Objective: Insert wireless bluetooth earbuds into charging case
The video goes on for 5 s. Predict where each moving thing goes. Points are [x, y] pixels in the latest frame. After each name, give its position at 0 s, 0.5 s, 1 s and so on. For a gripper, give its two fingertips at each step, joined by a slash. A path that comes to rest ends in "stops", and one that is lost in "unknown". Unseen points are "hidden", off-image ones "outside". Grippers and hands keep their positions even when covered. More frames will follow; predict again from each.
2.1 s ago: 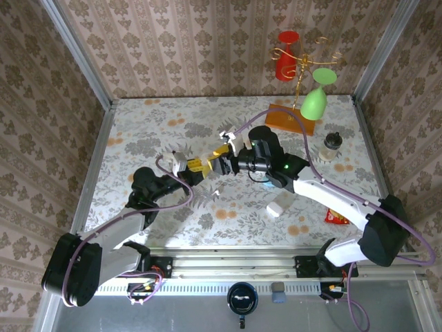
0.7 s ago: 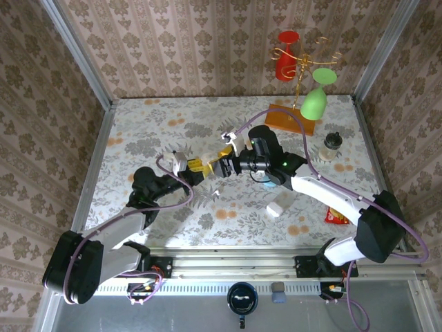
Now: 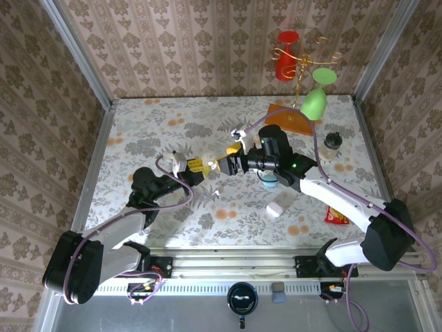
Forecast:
round white charging case: [209, 161] [209, 161] [209, 161] [210, 163] [211, 166] [210, 167] [210, 170] [214, 178] [217, 178] [219, 175] [247, 145]
robot's left gripper: [207, 163]/[209, 166] [207, 164]/[209, 166] [207, 164]/[209, 166] [207, 163]/[209, 166] [209, 166]/[211, 169] [208, 167]/[210, 170] [207, 169]/[209, 172] [210, 178]/[211, 182] [211, 179]/[213, 182] [205, 164]/[215, 187] [197, 165]/[213, 187]
robot's right gripper: [216, 160]/[226, 150] [214, 163]/[223, 153] [209, 164]/[218, 154] [209, 163]/[219, 153] [211, 145]/[224, 140] [209, 155]/[223, 150] [218, 166]/[230, 157] [222, 183]/[224, 167] [219, 182]/[219, 177] [224, 176]/[225, 172] [249, 149]/[252, 148]

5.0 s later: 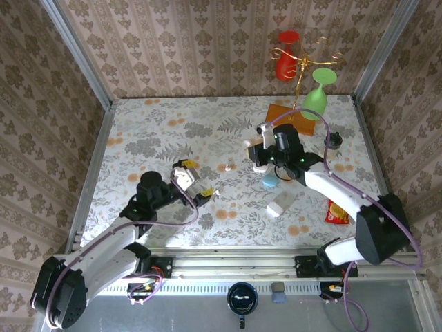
round white charging case: [248, 145] [240, 154] [239, 158] stops
rectangular white charging case: [275, 209] [275, 209] [275, 209] [275, 209] [274, 209] [271, 211] [268, 210] [260, 199] [250, 187] [238, 182] [231, 181]
robot's left gripper: [197, 164]/[212, 187] [201, 170]/[215, 190] [202, 171]/[216, 191] [205, 170]/[218, 191] [206, 169]/[219, 190] [202, 167]/[218, 185] [200, 163]/[218, 176] [198, 168]/[216, 175] [206, 169]/[218, 174] [222, 182]/[229, 186] [229, 182]/[234, 184]
robot's right gripper: [249, 149]/[251, 148] [241, 154]/[244, 154] [236, 156]/[246, 157] [256, 169]/[273, 168] [265, 203]/[283, 204] [259, 212]/[276, 210] [262, 213]/[276, 211] [263, 210]/[273, 208] [248, 191]/[255, 183] [237, 185]/[240, 175] [233, 186]/[236, 175]

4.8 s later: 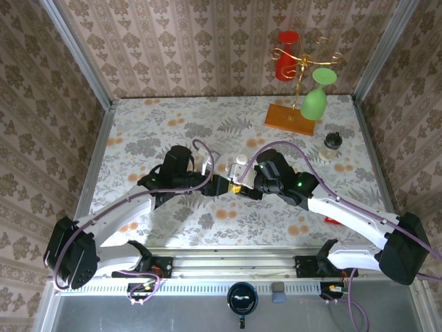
rectangular white charging case: [232, 181] [231, 179] [231, 178] [230, 178] [231, 176] [207, 152] [197, 140] [196, 149] [197, 150] stops
white earbud: hidden [216, 192] [216, 192] hidden hidden [216, 192] [216, 192] [216, 192] [215, 193] [214, 194] [222, 184]
robot's left gripper: [228, 181]/[234, 185] [232, 181]/[233, 182] [229, 179]/[230, 181] [228, 180]/[229, 183] [228, 180]/[229, 183] [206, 157]/[207, 159] [197, 144]/[198, 147] [195, 153]/[197, 156] stops
robot's right gripper: [235, 187]/[237, 176] [232, 185]/[235, 174] [233, 192]/[239, 171] [236, 176]/[247, 160] [235, 162]/[248, 150] [244, 151]/[265, 138] [236, 166]/[250, 166] [218, 187]/[228, 187] [214, 189]/[220, 189] [215, 190]/[218, 191] [222, 186]/[225, 186]

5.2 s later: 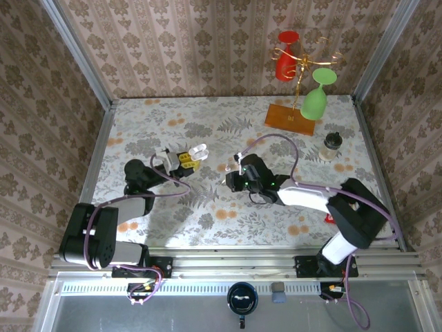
rectangular white charging case: [199, 153] [205, 163] [208, 164] [208, 165] [208, 164] [205, 162] [203, 160] [200, 158] stops
white earbud: [225, 181] [225, 160] [214, 160] [204, 164] hidden [201, 165] [199, 164] [197, 162] stops
white earbud: [228, 168] [228, 168] hidden hidden hidden [228, 168] [228, 168] [228, 168] [230, 170] [235, 175] [239, 178]
robot's left gripper: [198, 157]/[199, 160] [205, 167]/[205, 170] [209, 170]/[209, 173] [209, 169]/[209, 172] [209, 168]/[209, 171] [206, 166]/[206, 169] [201, 164]/[202, 167] [199, 161]/[200, 164] stops
robot's right gripper: [227, 177]/[230, 177] [229, 157]/[232, 154] [207, 161]/[209, 158] [205, 164]/[207, 160] [202, 169]/[207, 161] [217, 154]/[229, 144] [228, 150]/[240, 148] [213, 157]/[222, 156] [214, 164]/[223, 162] [221, 171]/[231, 170] [226, 173]/[238, 172]

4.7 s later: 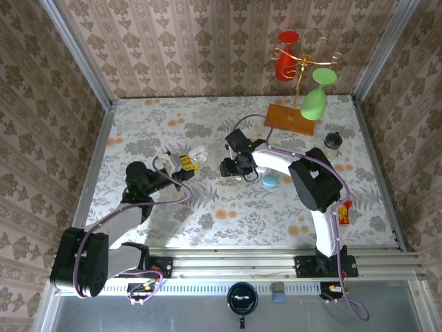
rectangular white charging case: [198, 155] [199, 157] [200, 158] [200, 158] [201, 159] [203, 160] [205, 160] [211, 165] stops
white earbud: [195, 159] [197, 160] [197, 161] [198, 162] [198, 162] [200, 163] [202, 163] [207, 167] stops
white earbud: [238, 178] [239, 178] hidden [238, 182] [238, 182] [236, 172] [233, 159] [222, 161] [216, 168] stops
robot's left gripper: [197, 159]/[199, 162] [198, 161]/[200, 164] [199, 162]/[201, 164] [199, 162]/[201, 165] [200, 163]/[201, 166] [200, 164]/[202, 167] [204, 164]/[205, 167] [208, 168]/[209, 171] stops
robot's right gripper: [225, 172]/[235, 171] [227, 172]/[240, 170] [230, 181]/[242, 179] [234, 180]/[244, 178] [235, 181]/[240, 181] [238, 181]/[242, 181] [235, 159]/[239, 157] [225, 161]/[228, 157] [218, 165]/[221, 160] [217, 168]/[219, 163] [215, 169]/[222, 158]

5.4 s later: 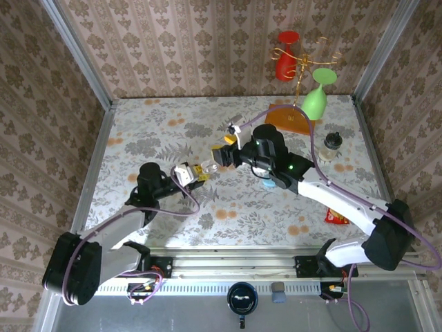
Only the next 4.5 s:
rectangular white charging case: [209, 167] [208, 166] [206, 165] [206, 166] [211, 173] [211, 177] [218, 174] [227, 174] [233, 178] [233, 183]
robot's left gripper: [207, 170]/[208, 172] [204, 166]/[206, 168] [203, 166]/[205, 169] [204, 168]/[205, 171] [209, 174]/[210, 177] [210, 177]/[210, 180] [206, 167]/[211, 183] [206, 171]/[213, 192] [209, 177]/[215, 199] [205, 173]/[213, 196]
robot's right gripper: [212, 148]/[225, 138] [202, 153]/[217, 144] [209, 161]/[224, 150] [222, 175]/[231, 157] [224, 186]/[226, 169] [215, 180]/[215, 171] [216, 180]/[216, 175] [235, 169]/[238, 168] [234, 180]/[237, 181] [235, 172]/[249, 175]

